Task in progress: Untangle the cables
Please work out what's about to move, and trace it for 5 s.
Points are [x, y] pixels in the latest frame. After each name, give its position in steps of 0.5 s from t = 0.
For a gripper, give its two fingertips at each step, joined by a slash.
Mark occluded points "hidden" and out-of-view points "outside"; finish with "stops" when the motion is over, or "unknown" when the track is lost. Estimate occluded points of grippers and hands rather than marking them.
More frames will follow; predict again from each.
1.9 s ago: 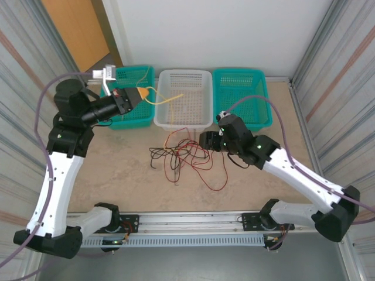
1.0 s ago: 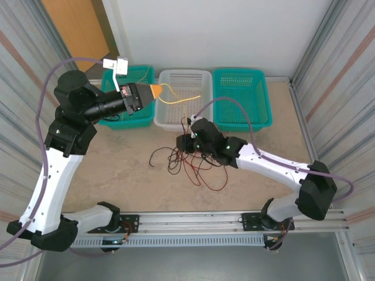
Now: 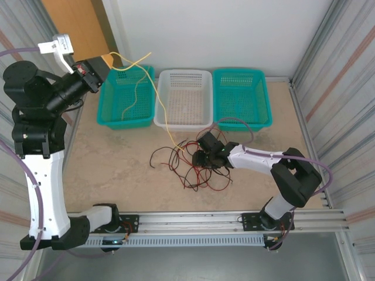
yellow cable: [148, 87] [114, 64] [132, 77] [124, 80] [124, 85] [124, 90] [124, 95] [126, 94] [128, 92] stops
red cable: [206, 155] [206, 155] [206, 155] [206, 155] [206, 155] [206, 155] [206, 155] [206, 155] [206, 155] [207, 147] [208, 133]
black cable: [195, 163] [195, 163] [195, 163] [195, 163] [195, 163] [195, 163] [195, 163] [195, 163] [195, 163] [192, 163] [187, 163]
black cable: [192, 174] [192, 174] [192, 174] [192, 174] [192, 174] [192, 174] [192, 174] [192, 174] [192, 174] [187, 174] [180, 173]
robot's left gripper: [110, 58]/[110, 58] [86, 43]/[86, 43] [104, 56]/[104, 56] [87, 52]/[88, 52] [89, 63]/[89, 63] [89, 63]/[90, 63] [123, 77]/[132, 76] [113, 86]/[130, 83] [156, 143]/[167, 145] [160, 147]/[170, 147] [177, 142]/[185, 144]
robot's right gripper: [196, 161]/[205, 162] [185, 151]/[197, 151] [192, 147]/[204, 146] [198, 147]/[210, 146] [200, 147]/[213, 147] [202, 145]/[215, 145] [205, 143]/[218, 143] [205, 144]/[220, 144] [202, 158]/[212, 158] [202, 164]/[203, 164] [199, 136]/[199, 136]

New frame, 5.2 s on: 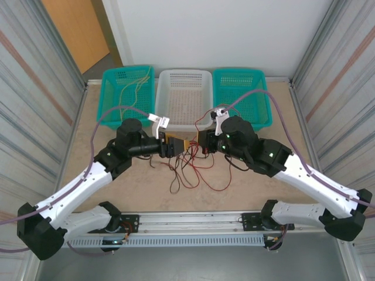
red cable: [208, 128] [213, 117] [218, 107] [228, 102] [237, 97] [233, 104] stops
black cable: [185, 163] [190, 162] [196, 162] [196, 162] [196, 162] [196, 162] [196, 162] [191, 153] [187, 145] [190, 129] [197, 119]
robot's left gripper: [182, 140]/[189, 144] [190, 146]/[196, 152] [186, 155]/[186, 155] [177, 156]/[182, 158] [167, 155]/[175, 157] [160, 153]/[169, 154] [156, 155]/[164, 153] [154, 155]/[162, 154] [168, 148]/[177, 148] [189, 147]/[195, 151] [175, 159]/[185, 162]
robot's right gripper: [198, 134]/[199, 134] [193, 125]/[193, 125] [207, 109]/[208, 109] [233, 80]/[234, 80] [236, 79]/[240, 81] [209, 111]/[222, 113] [194, 157]/[206, 155] [198, 157]/[198, 157] [189, 141]/[190, 141] [193, 122]/[193, 122] [206, 110]/[207, 110]

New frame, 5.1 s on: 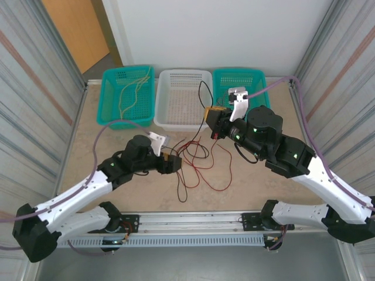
black cable: [198, 117] [196, 116] [193, 114] [193, 114] [188, 115] [170, 107] [147, 77] [144, 62] [179, 85] [183, 99] [183, 100]
black cable: [176, 178] [177, 178] [177, 178] [177, 179] [177, 179] [176, 178] [177, 177] [177, 177] [180, 174] [192, 162] [197, 146]
robot's left gripper: [172, 157]/[183, 161] [167, 131]/[179, 145] [189, 133]/[195, 139] [194, 132]/[196, 136] [196, 128]/[196, 129] [182, 109]/[182, 109] [162, 83]/[162, 82] [158, 47]/[158, 47] [187, 83]/[194, 79] [173, 90]/[188, 87] [179, 133]/[187, 144]
robot's right gripper: [207, 109]/[207, 109] [207, 108]/[208, 108] [198, 110]/[198, 110] [197, 109]/[198, 109] [193, 117]/[207, 113] [182, 159]/[196, 154] [183, 163]/[184, 163] [195, 171]/[195, 171] [196, 165]/[197, 165] [197, 154]/[197, 154] [196, 130]/[197, 130]

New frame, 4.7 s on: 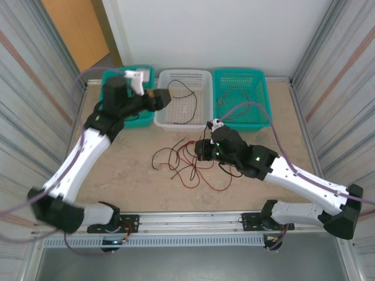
black cable: [196, 157] [199, 139] [198, 148] [197, 147] [192, 127] [186, 103] [189, 98] [192, 97] stops
red cable: [213, 169] [213, 169] [213, 169] [213, 169] [213, 169] [213, 169] [213, 169] [213, 169] [213, 169] [212, 164] [210, 147]
robot's left gripper: [160, 93]/[172, 94] [188, 144]/[194, 158] [202, 165]/[204, 171] [197, 163]/[197, 164] [190, 140]/[190, 141] [185, 84]/[186, 84] [188, 76]/[197, 79] [175, 94]/[189, 97] [163, 136]/[175, 139] [172, 154]/[183, 157] [177, 156]/[188, 159]
robot's right gripper: [196, 145]/[196, 145] [196, 126]/[196, 126] [194, 125]/[195, 125] [195, 123]/[195, 123] [207, 121]/[221, 123] [236, 144]/[248, 149] [238, 146]/[249, 150] [236, 151]/[249, 155] [229, 172]/[239, 175] [228, 176]/[228, 176] [219, 146]/[220, 146]

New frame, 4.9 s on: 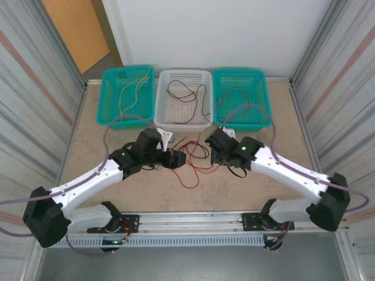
red cable: [209, 150] [214, 135] [222, 117] [242, 89] [262, 71] [239, 106] stops
red cable: [200, 154] [200, 154] [200, 154] [200, 154] [200, 154] [200, 154] [200, 154] [200, 154] [196, 152] [193, 141] [191, 126]
red cable: [184, 166] [184, 166] [184, 166] [184, 166] [184, 166] [184, 166] [184, 166] [184, 166] [183, 166] [178, 166] [171, 165]
robot's left gripper: [175, 155]/[186, 158] [184, 154]/[195, 158] [185, 154]/[196, 159] [180, 152]/[194, 158] [173, 152]/[188, 159] [167, 151]/[182, 156] [158, 150]/[173, 152] [157, 150]/[171, 150] [157, 150]/[171, 150] [162, 150]/[175, 150] [166, 149]/[178, 150]
robot's right gripper: [220, 155]/[220, 155] [224, 133]/[224, 133] [226, 123]/[226, 123] [246, 88]/[247, 88] [272, 59]/[273, 59] [247, 93]/[257, 97] [216, 121]/[227, 122] [208, 159]/[217, 159] [211, 159]/[211, 159] [193, 143]/[193, 143] [193, 126]/[193, 125]

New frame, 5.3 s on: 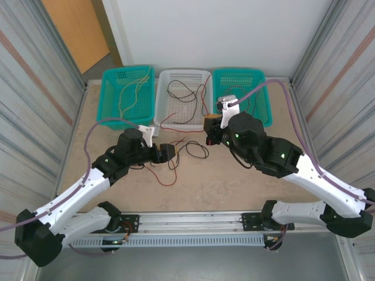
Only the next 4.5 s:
red cable: [189, 116] [230, 102] [239, 104] [237, 106] stops
robot's left gripper: [166, 149]/[177, 150] [165, 150]/[174, 151] [161, 152]/[173, 153] [158, 154]/[171, 154] [160, 164]/[169, 164] [159, 159]/[165, 158] [156, 157]/[162, 157] stops
robot's right gripper: [206, 118]/[206, 117] [240, 102]/[241, 103] [258, 81]/[264, 84] [247, 108]/[255, 111] [213, 144]/[221, 145] [188, 156]/[197, 156] [186, 157]/[193, 155] [190, 156]/[191, 155] [189, 147]/[189, 147] [186, 153]/[194, 151]

